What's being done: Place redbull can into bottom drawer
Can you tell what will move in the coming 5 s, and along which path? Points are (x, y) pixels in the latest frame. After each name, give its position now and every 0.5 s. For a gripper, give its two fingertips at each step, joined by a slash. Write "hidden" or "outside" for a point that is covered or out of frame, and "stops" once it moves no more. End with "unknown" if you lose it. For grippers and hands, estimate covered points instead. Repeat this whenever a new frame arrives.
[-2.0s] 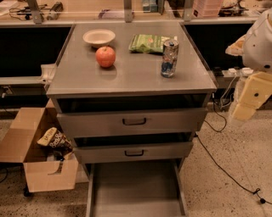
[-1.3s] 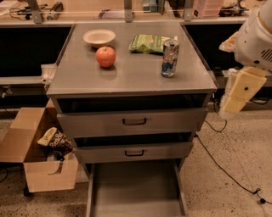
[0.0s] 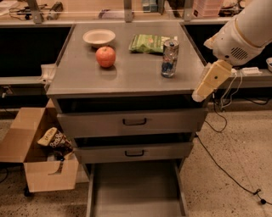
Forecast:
blue and silver Red Bull can: (170, 58) (170, 58) (170, 58) (170, 58) (170, 58) (170, 58) (170, 58) (166, 58) (165, 57) (170, 52) (173, 51)
cream two-finger robot gripper: (196, 99)/(204, 44) (182, 87)/(196, 42) (173, 78)/(190, 39) (171, 77)/(188, 39) (167, 75)/(185, 39) (163, 73)/(180, 39) (158, 70)/(173, 40) (157, 63)/(165, 46) (158, 58)/(164, 45) (162, 55)/(169, 39) (165, 53)/(172, 36)

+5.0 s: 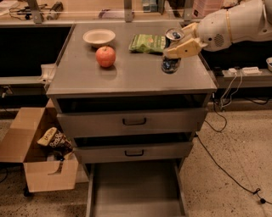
blue and silver Red Bull can: (173, 51) (174, 80) (174, 102) (173, 121) (173, 140) (172, 156) (170, 163) (169, 174) (166, 186) (164, 185) (159, 186)
cream two-finger robot gripper: (165, 53)/(172, 36) (167, 84)/(173, 66) (168, 107)/(172, 89) (168, 126)/(172, 109) (168, 146)/(171, 128) (166, 161)/(169, 144) (165, 168)/(168, 152) (164, 179)/(165, 163) (162, 192)/(162, 176) (160, 190)/(159, 176) (155, 192)/(154, 178)

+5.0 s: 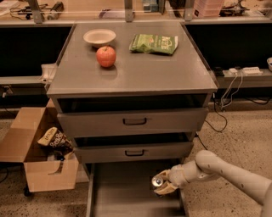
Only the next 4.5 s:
blue and silver Red Bull can: (159, 186) (155, 188) (149, 191) (142, 193) (136, 195) (134, 194) (133, 192) stops
cream two-finger robot gripper: (155, 192)/(154, 178) (152, 194)/(151, 180) (146, 196)/(145, 183) (139, 199)/(138, 186) (133, 200)/(132, 187) (130, 198)/(131, 186) (128, 197)/(129, 184) (128, 196)/(129, 184) (128, 197)/(129, 183) (129, 199)/(129, 182)

